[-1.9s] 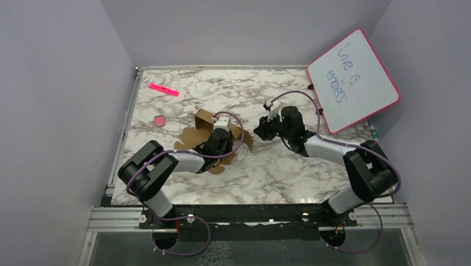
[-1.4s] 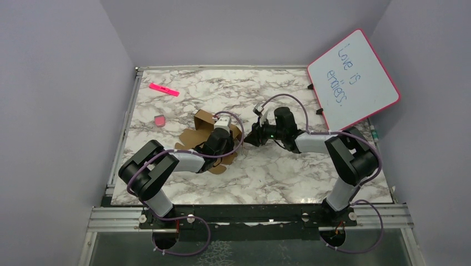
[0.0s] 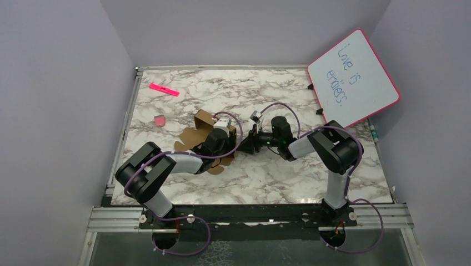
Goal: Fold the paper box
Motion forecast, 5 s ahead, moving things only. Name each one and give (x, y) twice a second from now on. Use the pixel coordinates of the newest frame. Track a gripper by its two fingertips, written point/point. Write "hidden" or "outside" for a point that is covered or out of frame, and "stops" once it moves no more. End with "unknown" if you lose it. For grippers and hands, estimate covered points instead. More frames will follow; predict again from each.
brown cardboard box: (208, 140) (207, 139) (206, 139) (206, 140) (209, 147) (210, 156) (210, 156) (210, 156) (210, 156) (211, 156) (215, 157)
robot's left gripper: (231, 144)/(236, 145) (228, 143)/(236, 144) (220, 142)/(229, 142) (215, 153)/(220, 152) (224, 157)/(230, 157) (225, 161)/(232, 161) (218, 144)/(229, 145) (193, 126)/(205, 124) (201, 127)/(213, 125) (206, 127)/(215, 126) (210, 128)/(218, 128)
robot's right gripper: (237, 148)/(239, 145) (237, 147)/(239, 143) (236, 146)/(239, 143) (233, 144)/(235, 140) (231, 142)/(234, 138) (231, 145)/(234, 141) (231, 145)/(234, 140) (230, 144)/(233, 140) (228, 142)/(231, 137) (224, 138)/(227, 132) (221, 140)/(224, 133)

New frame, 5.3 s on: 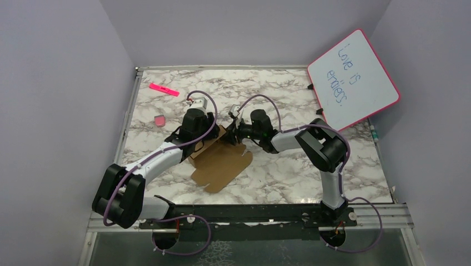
brown cardboard box: (219, 157) (223, 158) (226, 158) (228, 158) (229, 158) (233, 158) (233, 159) (233, 159) (233, 159) (235, 146) (243, 116)
robot's left gripper: (211, 129)/(219, 128) (213, 129)/(220, 128) (218, 130)/(224, 129) (219, 130)/(225, 129) (219, 131)/(225, 129) (216, 135)/(227, 132) (204, 128)/(221, 127) (185, 127)/(206, 129) (174, 127)/(197, 128) (170, 126)/(193, 126) (159, 126)/(181, 122)
robot's right gripper: (220, 138)/(223, 132) (223, 138)/(225, 134) (224, 135)/(226, 133) (226, 133)/(228, 131) (226, 132)/(228, 131) (226, 135)/(232, 132) (231, 134)/(242, 129) (226, 141)/(235, 142) (215, 144)/(219, 146) (213, 141)/(213, 141) (226, 127)/(226, 126)

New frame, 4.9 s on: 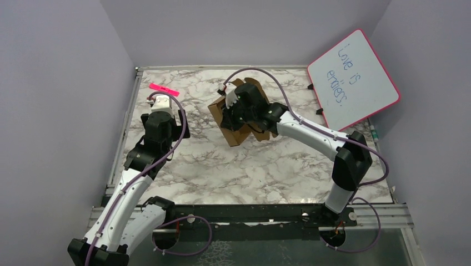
brown cardboard box: (241, 113) (249, 126) (244, 136) (244, 136) (244, 136) (244, 136) (244, 136) (244, 135) (244, 134) stops
robot's left gripper: (161, 126)/(184, 123) (154, 126)/(177, 122) (159, 124)/(181, 120) (178, 122)/(199, 124) (188, 106)/(206, 114) (208, 108)/(220, 121) (216, 111)/(222, 121) (218, 115)/(222, 122) (220, 120)/(221, 121) stops
robot's right gripper: (221, 126)/(222, 126) (240, 146)/(241, 145) (243, 153)/(244, 144) (259, 145)/(266, 131) (274, 130)/(284, 119) (272, 128)/(277, 120) (271, 127)/(274, 122) (271, 126)/(272, 124) (271, 126)/(271, 126) (270, 125)/(270, 125) (266, 124)/(266, 124)

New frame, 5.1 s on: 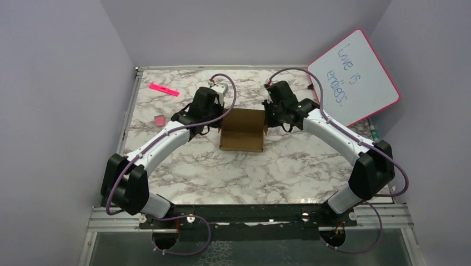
brown cardboard box: (243, 130) (244, 130) (244, 133) (245, 142) (245, 148) stops
robot's left gripper: (222, 119)/(222, 119) (223, 120)/(223, 120) (224, 126)/(224, 126) (222, 134)/(225, 134) (217, 149)/(224, 149) (203, 145)/(217, 145) (201, 135)/(215, 134) (208, 142)/(220, 142) (213, 140)/(224, 141) (221, 143)/(229, 145) (217, 153)/(224, 155)
robot's right gripper: (266, 123)/(266, 123) (265, 122)/(265, 122) (265, 126)/(265, 126) (266, 133)/(268, 134) (267, 144)/(272, 144) (266, 138)/(278, 137) (268, 134)/(281, 133) (266, 149)/(279, 146) (259, 148)/(269, 144) (254, 150)/(262, 147) (257, 159)/(266, 157)

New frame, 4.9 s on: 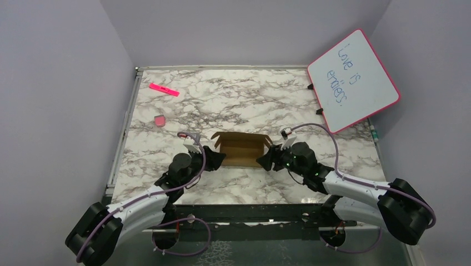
robot's left gripper: (218, 152)/(225, 153) (212, 147)/(221, 148) (211, 139)/(222, 140) (213, 140)/(224, 142) (219, 141)/(228, 141) (221, 142)/(229, 141) (218, 151)/(226, 150) (207, 147)/(219, 146) (207, 123)/(223, 121) (211, 137)/(224, 137) (212, 150)/(223, 150)
robot's right gripper: (257, 159)/(265, 156) (261, 151)/(271, 147) (261, 143)/(273, 139) (262, 140)/(274, 135) (254, 143)/(262, 139) (252, 147)/(260, 143) (256, 153)/(264, 150) (266, 146)/(278, 142) (261, 127)/(275, 125) (259, 143)/(273, 140) (260, 154)/(271, 152)

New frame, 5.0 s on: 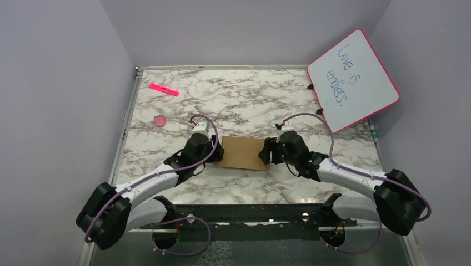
brown cardboard box: (243, 153) (243, 154) (243, 153) (242, 151) (241, 150) (239, 150) (239, 150) (239, 150) (238, 149) (238, 149) (233, 152)
robot's left gripper: (212, 150)/(223, 149) (212, 148)/(224, 148) (216, 147)/(224, 146) (221, 148)/(225, 148) (214, 144)/(224, 142) (199, 135)/(218, 134) (183, 126)/(205, 128) (176, 130)/(198, 130) (176, 130)/(198, 130) (177, 130)/(199, 130) (170, 123)/(193, 123)
robot's right gripper: (260, 154)/(271, 152) (259, 153)/(270, 152) (261, 153)/(269, 152) (259, 154)/(262, 154) (254, 146)/(262, 144) (252, 147)/(261, 141) (237, 173)/(244, 159) (239, 169)/(243, 156) (238, 157)/(239, 154) (238, 156)/(238, 156) (232, 153)/(232, 153)

